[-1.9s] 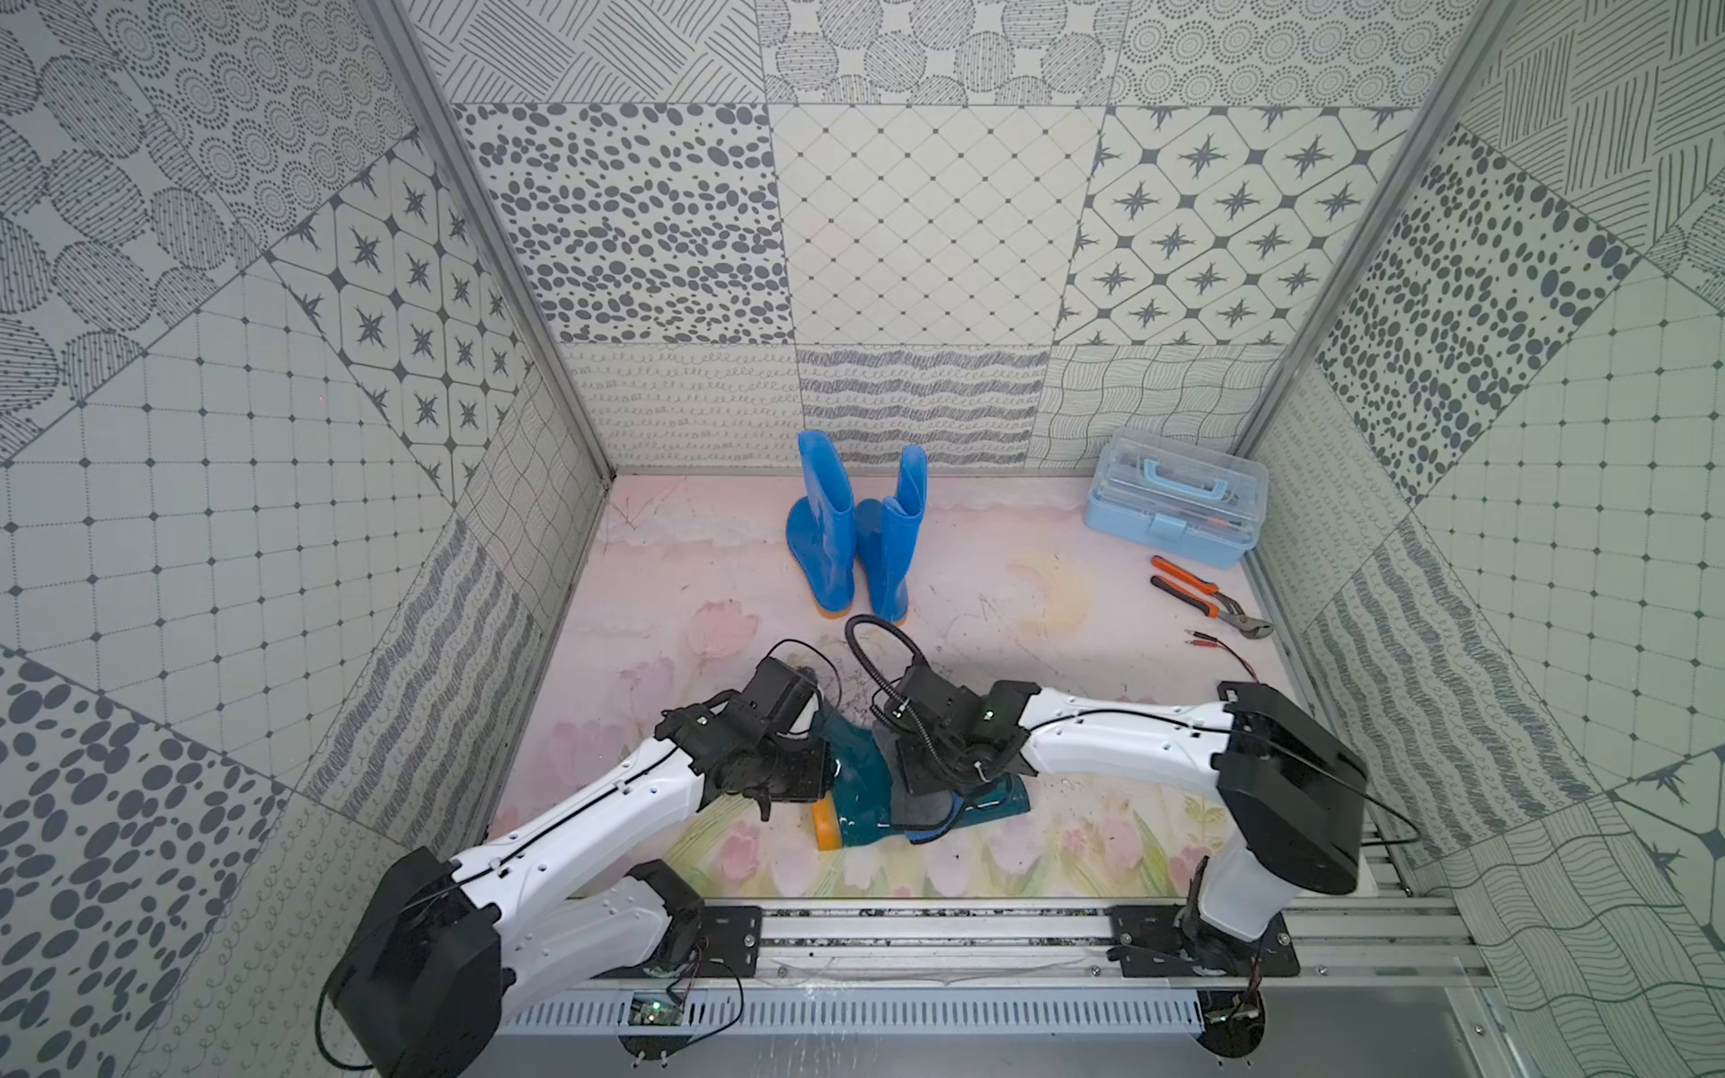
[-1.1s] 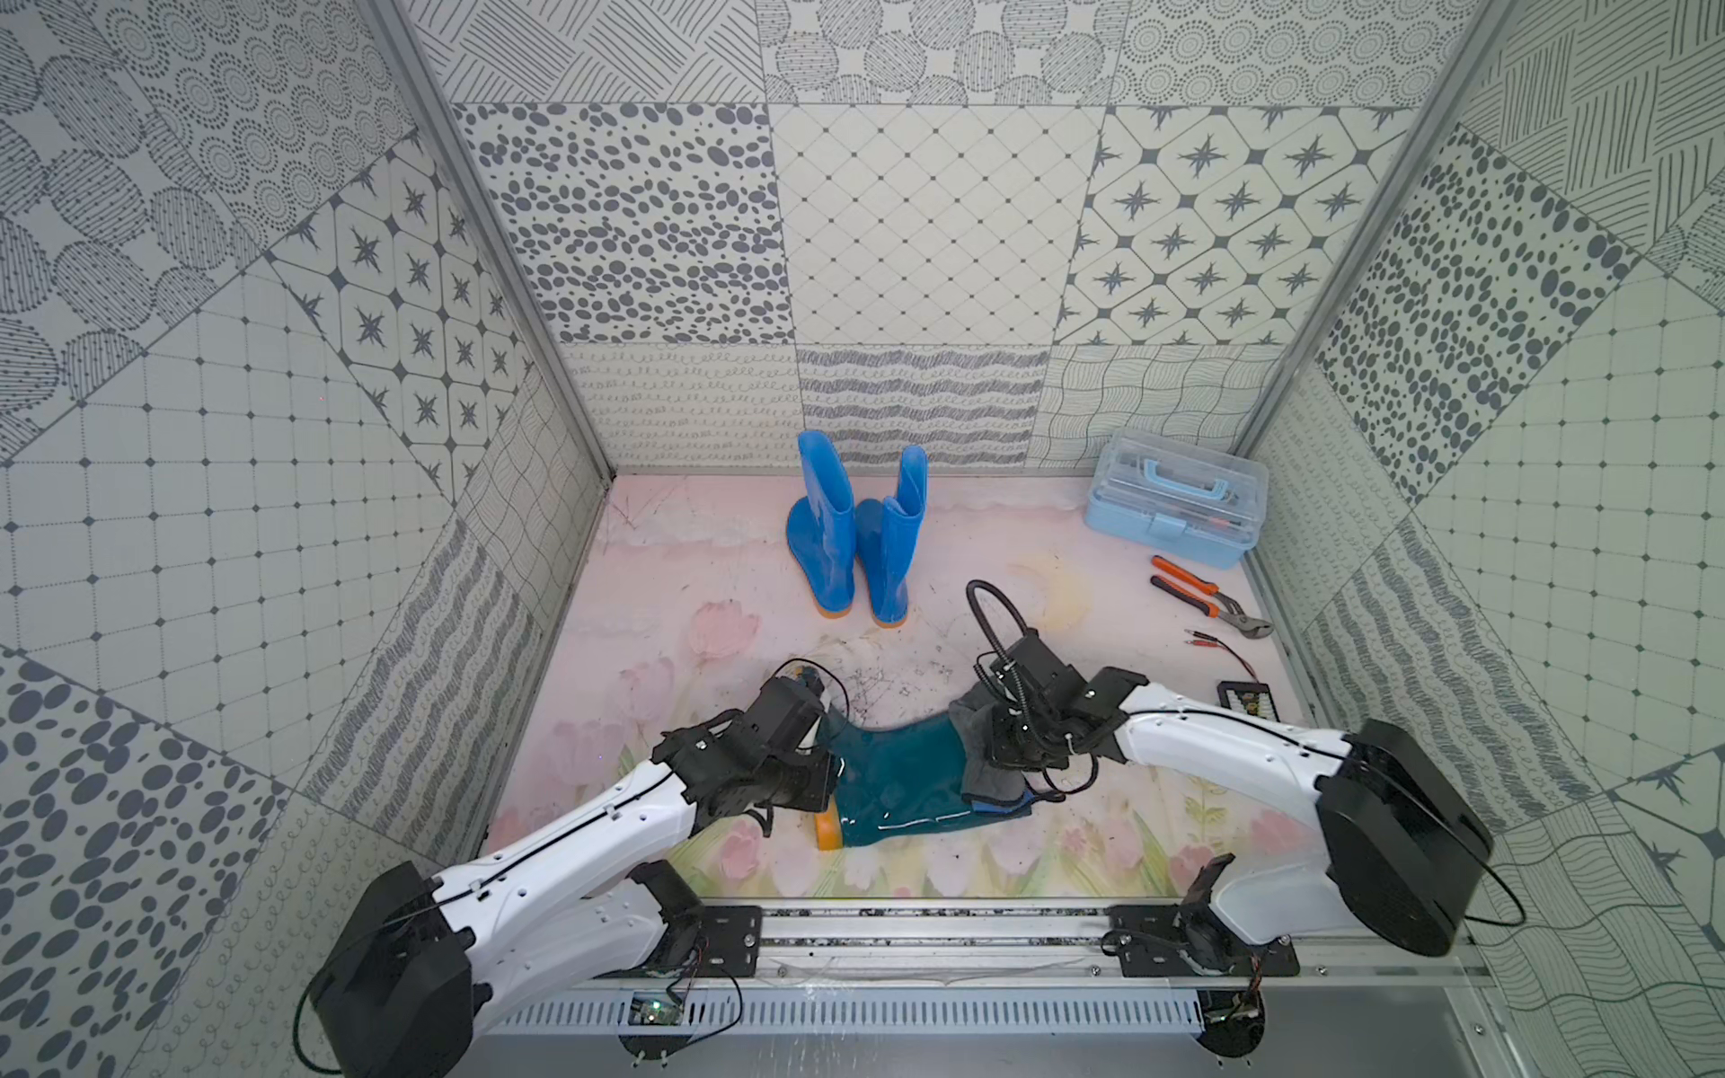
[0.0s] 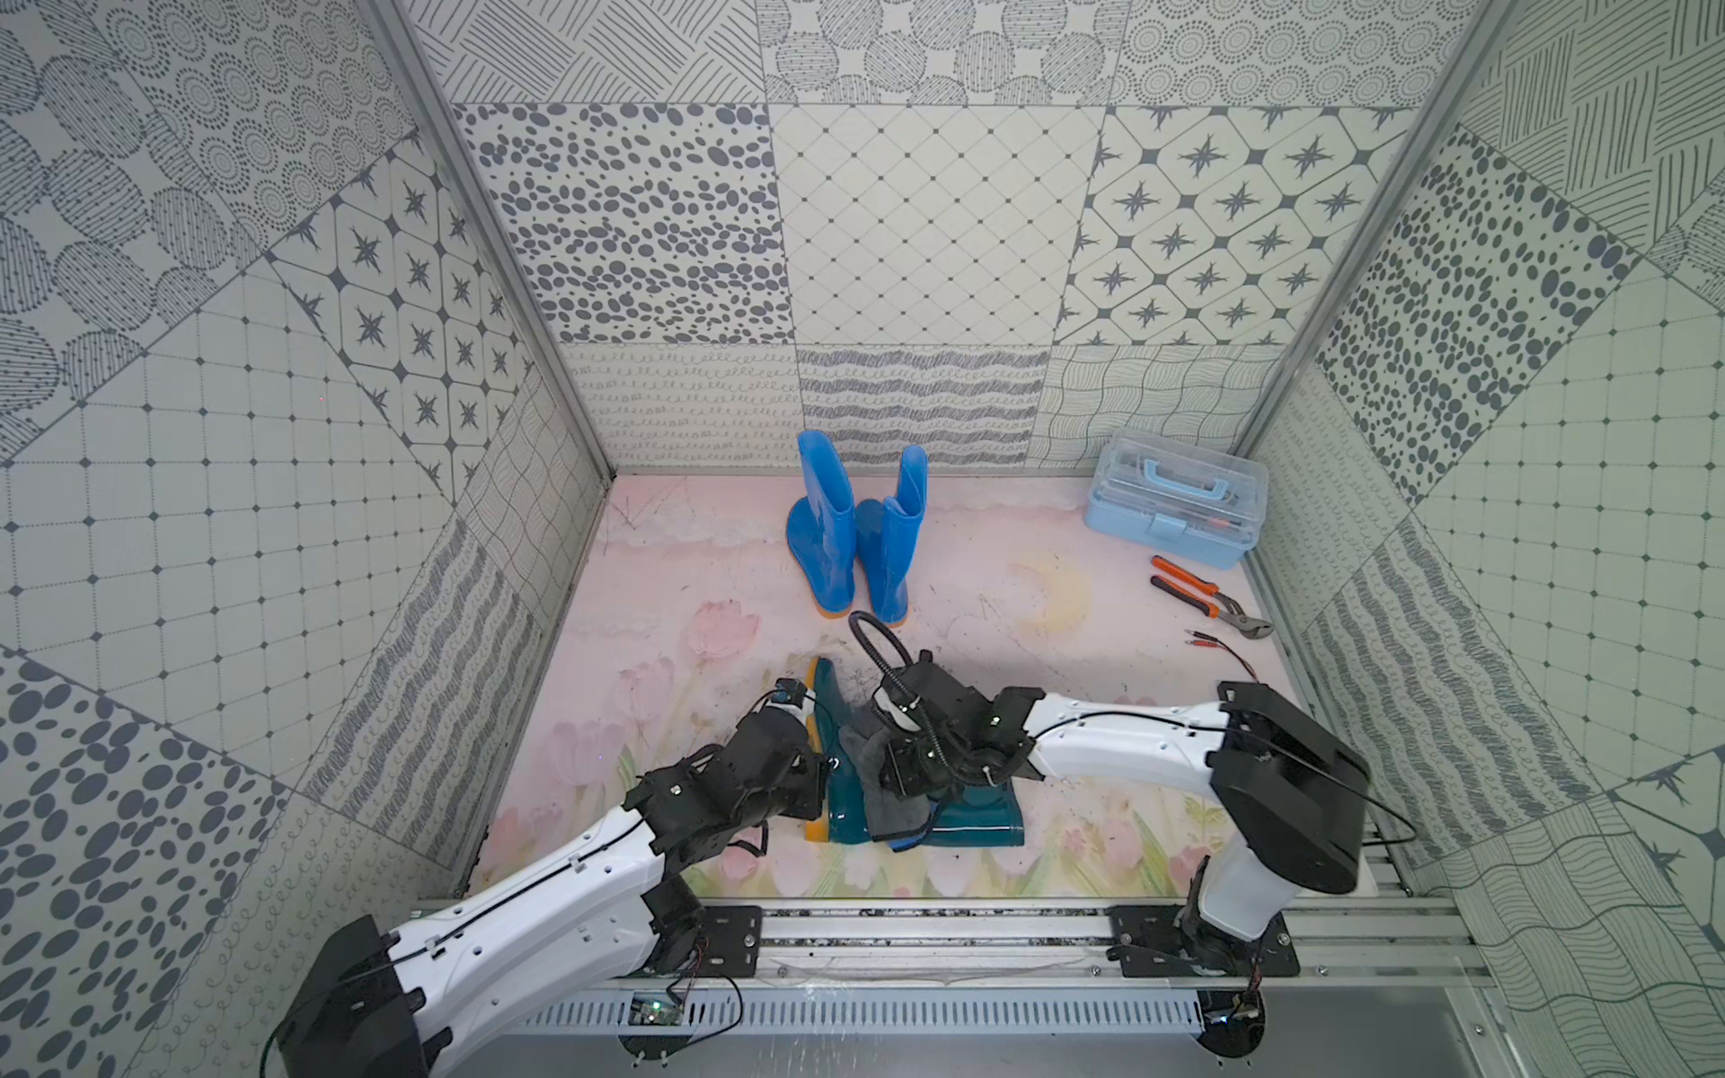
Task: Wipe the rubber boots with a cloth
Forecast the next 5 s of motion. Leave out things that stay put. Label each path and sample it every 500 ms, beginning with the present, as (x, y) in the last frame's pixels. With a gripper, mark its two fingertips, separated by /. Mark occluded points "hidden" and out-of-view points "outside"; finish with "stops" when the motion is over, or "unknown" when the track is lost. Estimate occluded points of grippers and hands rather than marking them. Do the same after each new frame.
grey cloth with blue edge: (887, 773) (907, 773) (927, 773) (908, 771) (922, 763) (937, 800) (990, 794) (875, 792) (915, 748) (911, 701) (973, 728)
robot's left gripper: (818, 767)/(825, 768) (822, 764)/(828, 764) (827, 763)/(828, 763) (826, 763)/(827, 763) (794, 774)/(841, 771) (808, 824)/(830, 820) stops
robot's right gripper: (880, 782)/(886, 780) (907, 786)/(915, 784) (913, 776)/(920, 774) (901, 784)/(908, 784) (914, 776)/(921, 776) (906, 814)/(913, 813) (980, 789)/(988, 789) (879, 799)/(886, 800) (849, 727)/(856, 727) (901, 725)/(906, 727) (961, 733)/(968, 734)

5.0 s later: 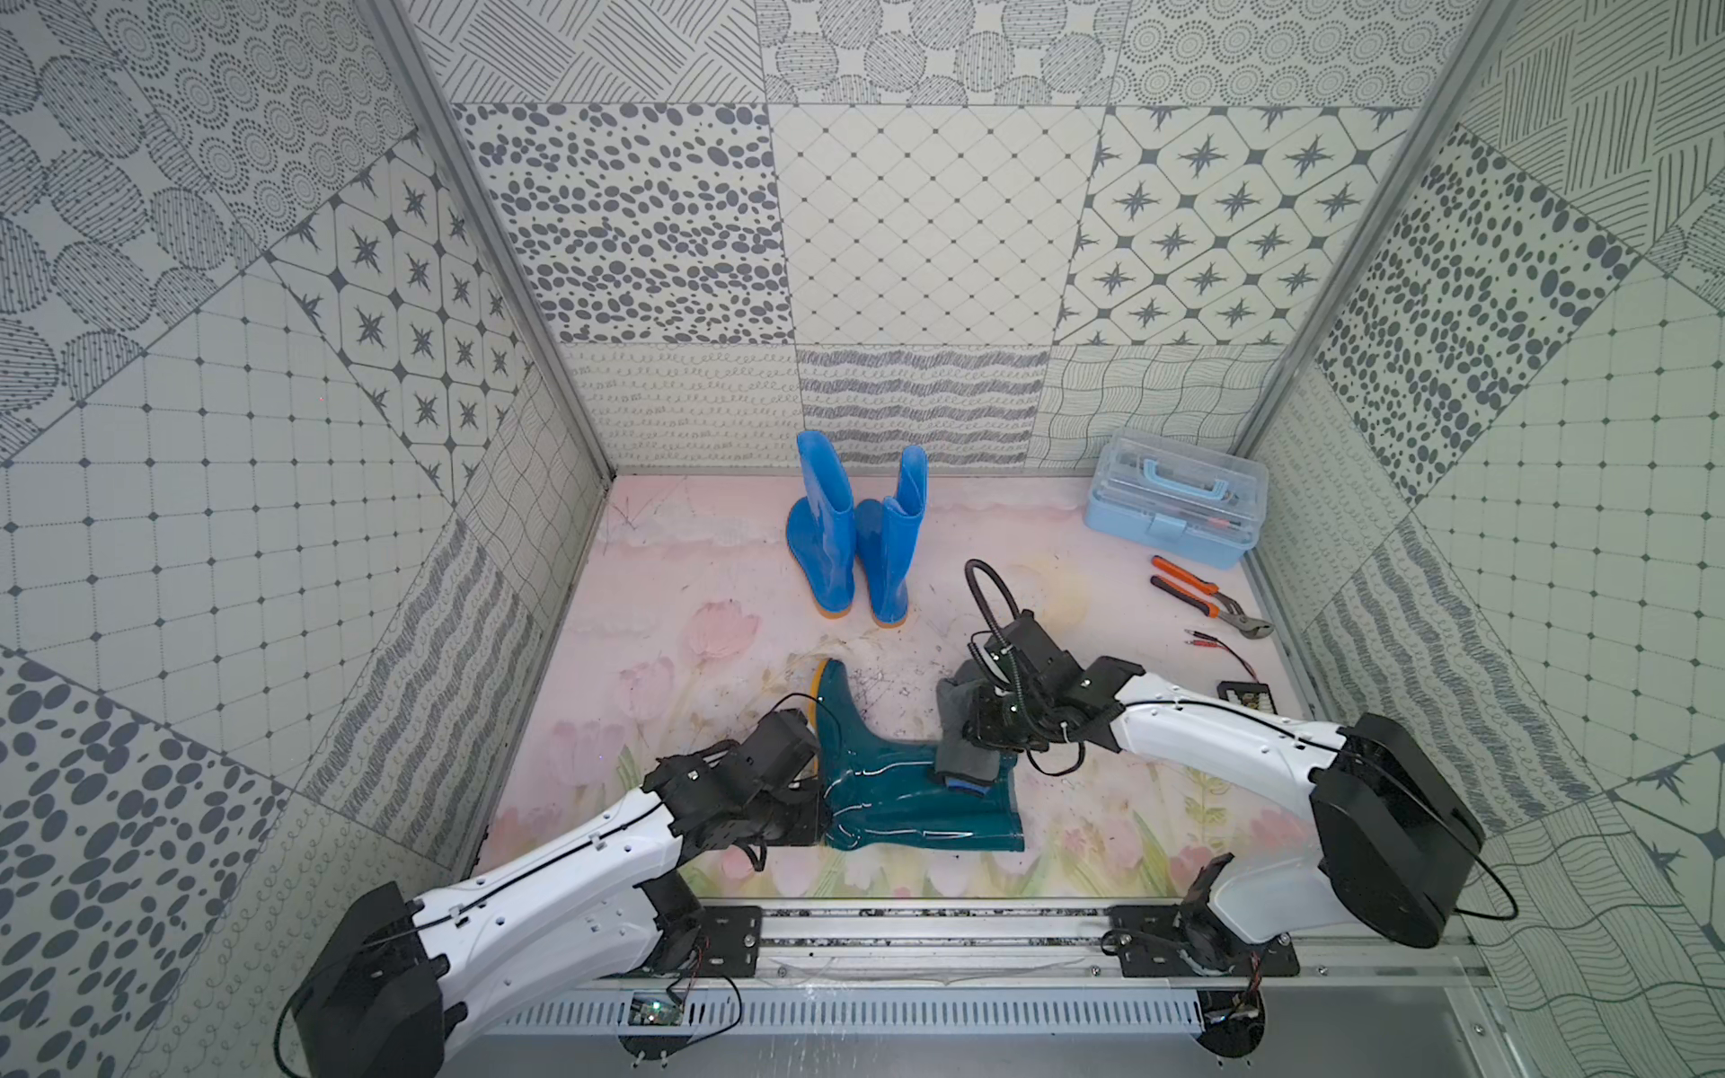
grey cloth with blue edge: (973, 728) (980, 728) (987, 728) (906, 833) (998, 791) (898, 741) (962, 752) (844, 663) (933, 720) (924, 706) (837, 694)
robot's left gripper: (809, 819)/(827, 818) (812, 822)/(830, 820) (816, 818)/(835, 816) (825, 809)/(843, 805) (825, 803)/(844, 799) (827, 802)/(845, 798) (828, 801)/(847, 799) (828, 800)/(847, 800) (822, 803)/(841, 803) (818, 793)/(857, 793) (815, 805)/(836, 803)
robot's right gripper: (961, 733)/(968, 734) (856, 763)/(863, 762) (976, 734)/(983, 734) (901, 834)/(908, 832) (1016, 795)/(1024, 796) (864, 745)/(871, 745) (956, 763)/(962, 764) (833, 682)/(839, 682) (967, 751)/(974, 752) (902, 694)/(908, 695) (826, 688)/(833, 688)

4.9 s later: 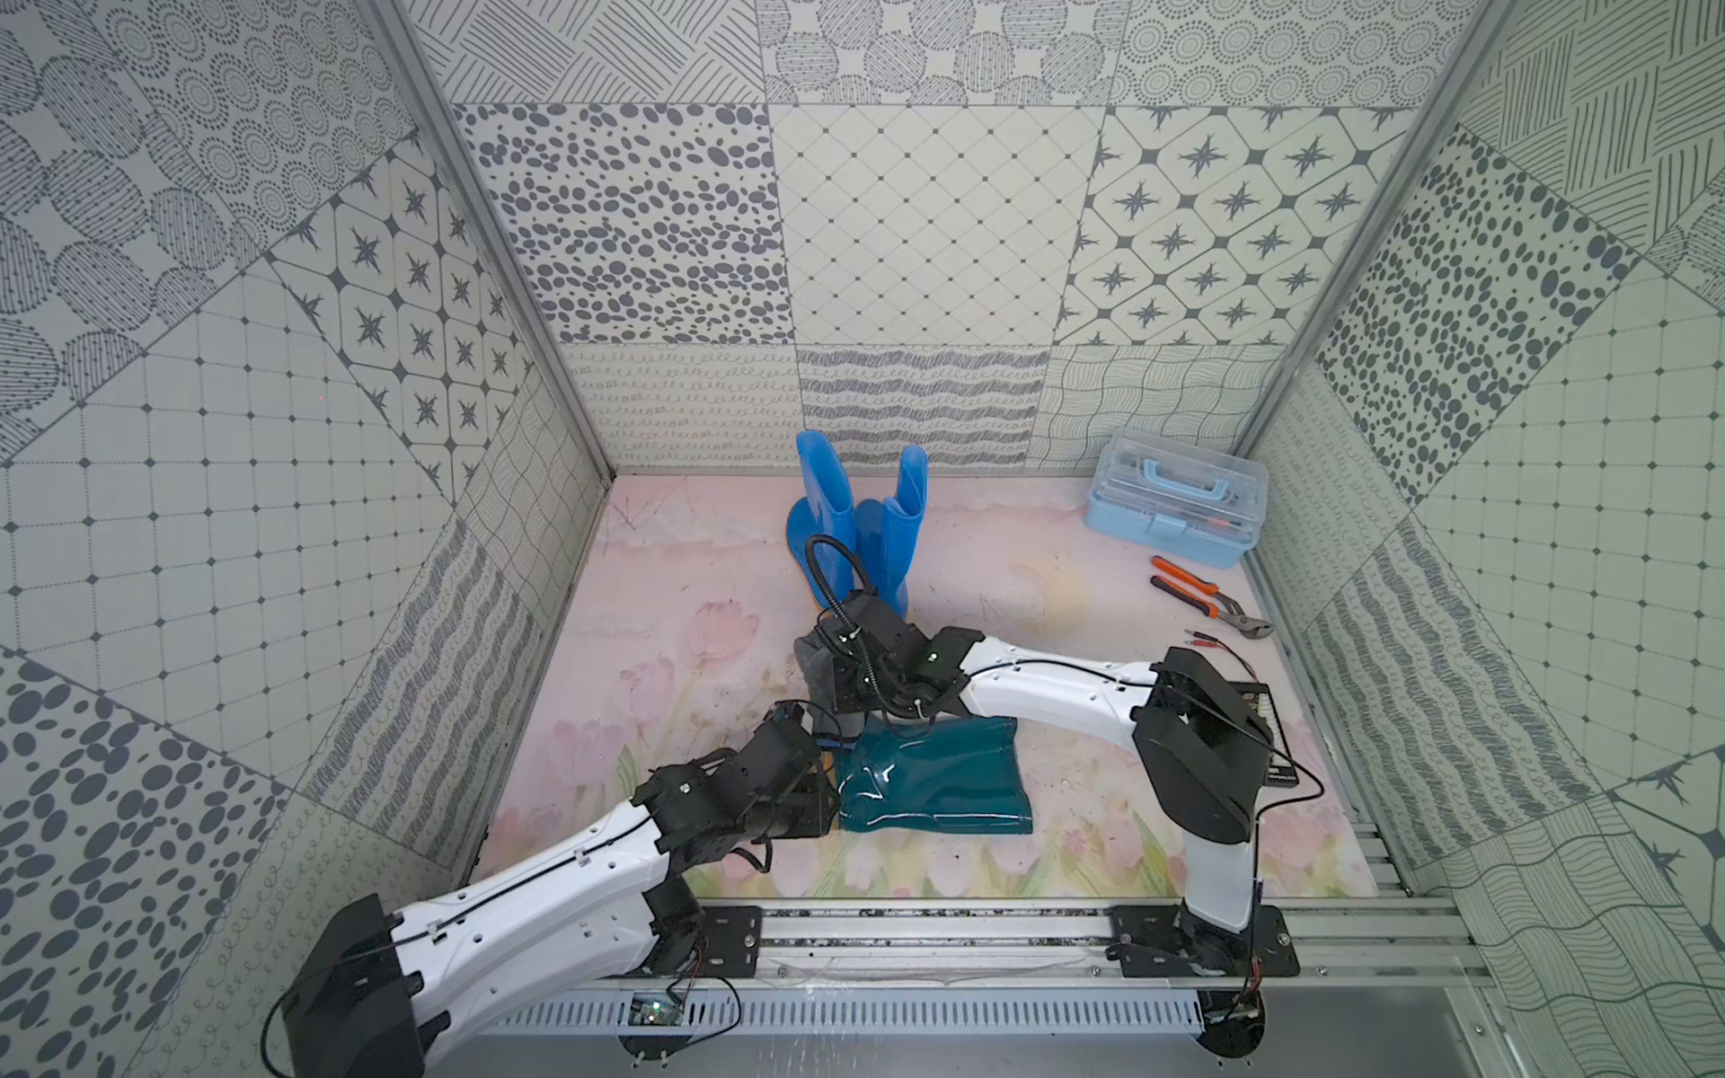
grey cloth with blue edge: (836, 682) (843, 742) (865, 786) (843, 695) (868, 772) (902, 833) (910, 821) (925, 800) (893, 814) (919, 795) (1086, 730)
robot's right gripper: (829, 687)/(836, 687) (836, 744)/(843, 743) (861, 808)/(868, 806) (824, 677)/(831, 676) (850, 759)/(856, 757) (931, 829)/(937, 825) (863, 838)/(869, 832) (1000, 779)/(1008, 779) (935, 802)/(942, 799) (871, 808)/(877, 804) (1080, 726)/(1087, 728)

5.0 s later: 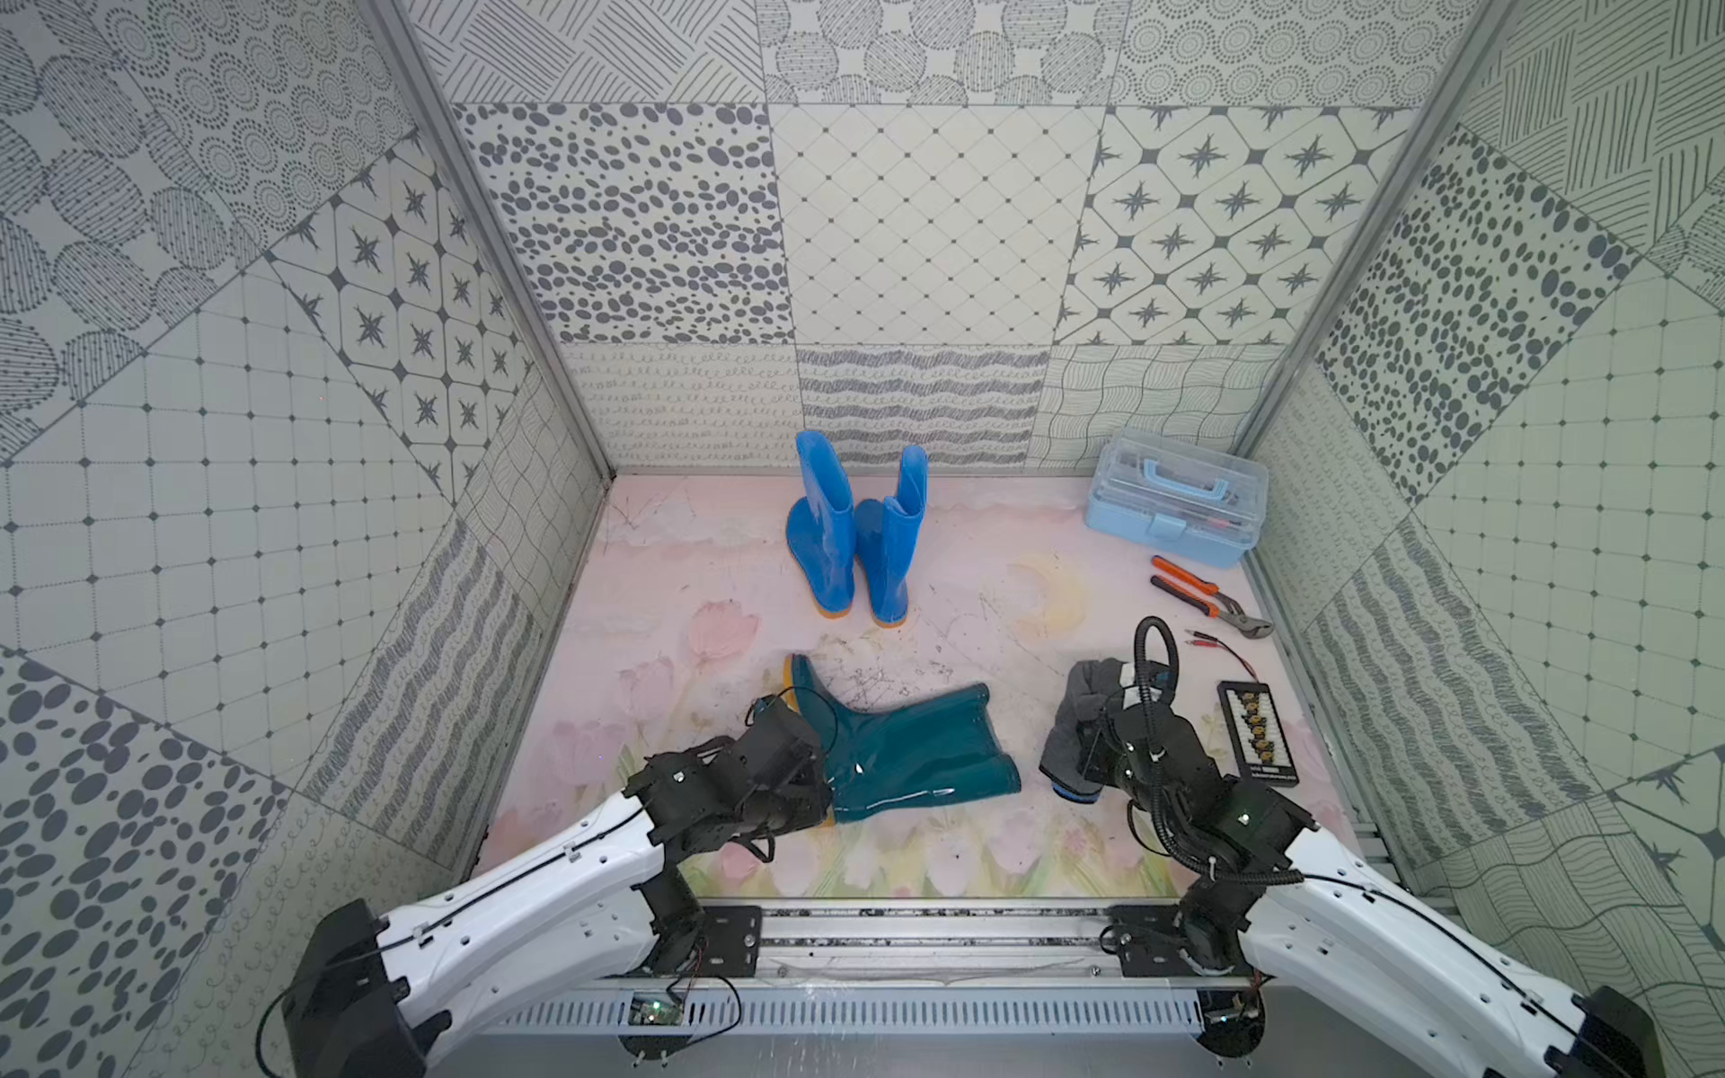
teal rubber boot: (900, 744) (894, 757) (890, 760) (889, 759) (889, 757) (965, 733) (989, 706) (883, 710) (844, 718) (831, 724) (819, 731)
grey cloth with blue edge: (1086, 730) (1113, 737) (1106, 738) (1100, 738) (1100, 738) (1102, 738) (1092, 728) (1040, 734) (997, 736) stops
robot's left gripper: (812, 801)/(827, 796) (796, 771)/(829, 769) (899, 744)/(932, 762) (979, 806)/(1006, 850) (991, 802)/(993, 805) (1059, 697)/(1061, 699) (1005, 684)/(1007, 686) (791, 737)/(794, 738) (729, 754)/(732, 754) (709, 742)/(765, 736) (800, 752)/(834, 753)
robot's right gripper: (1080, 726)/(1087, 728) (1115, 739)/(1122, 742) (1093, 714)/(1141, 736) (1087, 710)/(1151, 736) (1075, 722)/(1133, 752) (1079, 719)/(1137, 752) (1088, 730)/(1100, 737) (1037, 740)/(1042, 741) (990, 736)/(996, 737) stops

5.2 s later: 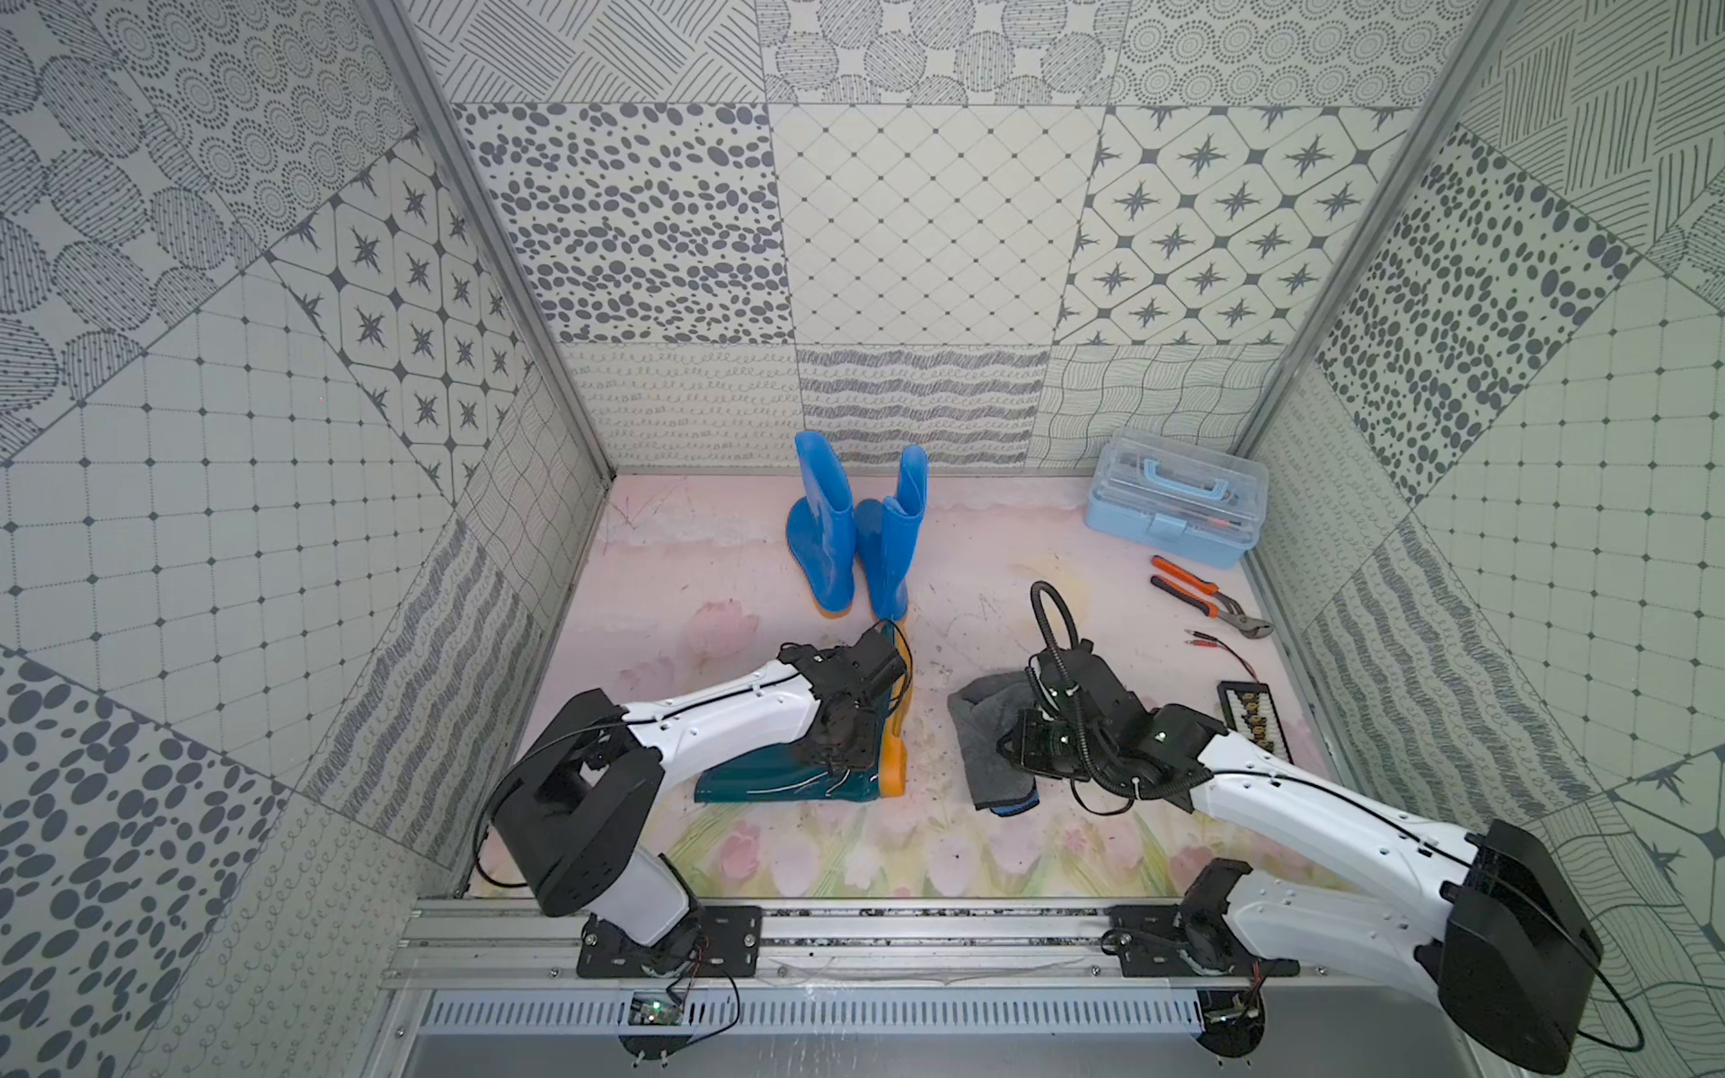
teal rubber boot: (814, 733) (830, 733) (935, 738) (937, 737) (938, 736) (937, 736) (934, 736) (932, 736) stops
grey cloth with blue edge: (995, 741) (1024, 741) (1062, 730) (953, 735) (883, 735) (920, 736) (904, 747) (919, 738) (880, 738) (841, 738) (862, 782)
robot's left gripper: (828, 755)/(860, 758) (853, 754)/(884, 763) (967, 734)/(1003, 740) (825, 723)/(862, 715) (824, 779)/(851, 764) (840, 778)/(863, 763) (856, 759)/(857, 758) (854, 767)/(856, 766) (847, 769)/(849, 769) stops
robot's right gripper: (999, 746)/(1004, 747) (1026, 746)/(1031, 747) (1060, 730)/(1065, 732) (958, 727)/(964, 727) (871, 744)/(877, 743) (953, 731)/(959, 731) (912, 729)/(918, 730) (864, 753)/(870, 752) (957, 717)/(962, 718) (828, 744)/(833, 743) (973, 710)/(978, 711)

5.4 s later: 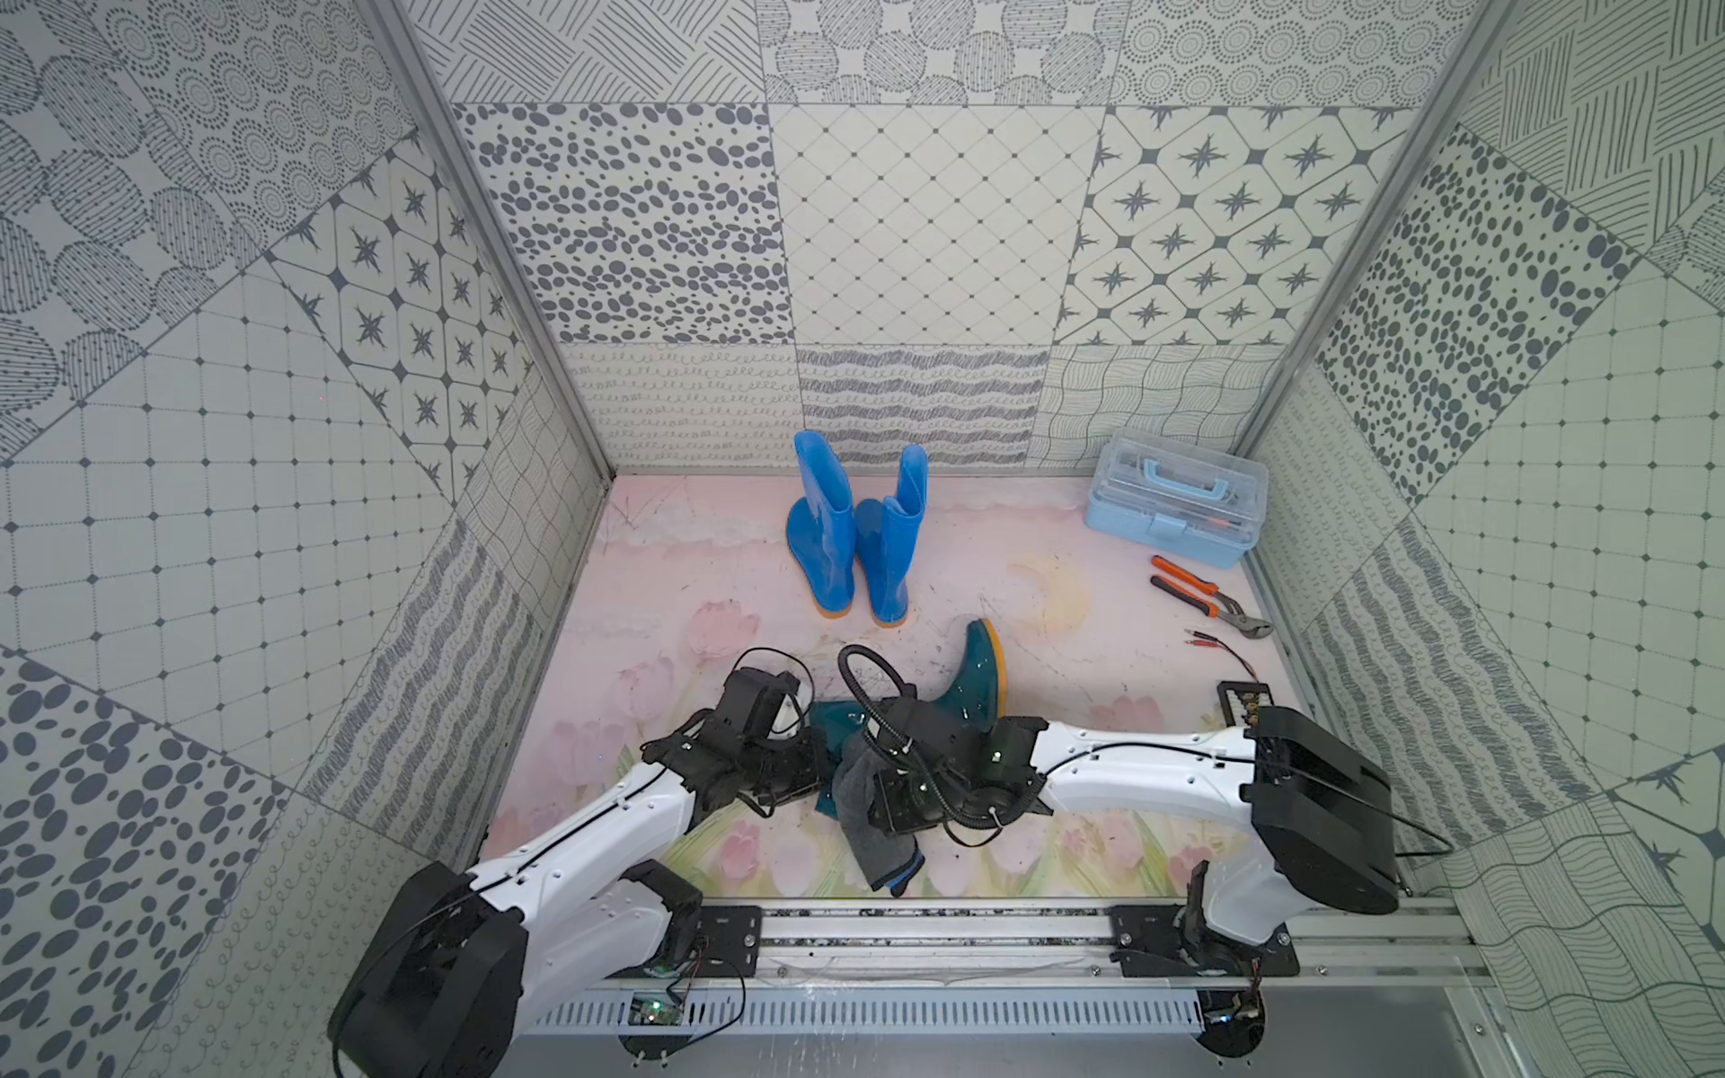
grey cloth with blue edge: (879, 817) (938, 757) (938, 691) (973, 683) (983, 744) (978, 636) (970, 795) (987, 644) (999, 712) (997, 701) (992, 658)
robot's right gripper: (870, 815)/(876, 814) (993, 762)/(999, 763) (960, 679)/(965, 680) (972, 685)/(977, 685) (1003, 760)/(1009, 760) (977, 635)/(982, 635) (979, 800)/(985, 800) (985, 649)/(990, 650) (989, 695)/(994, 695) (1000, 699)/(1005, 700) (984, 728)/(990, 728)

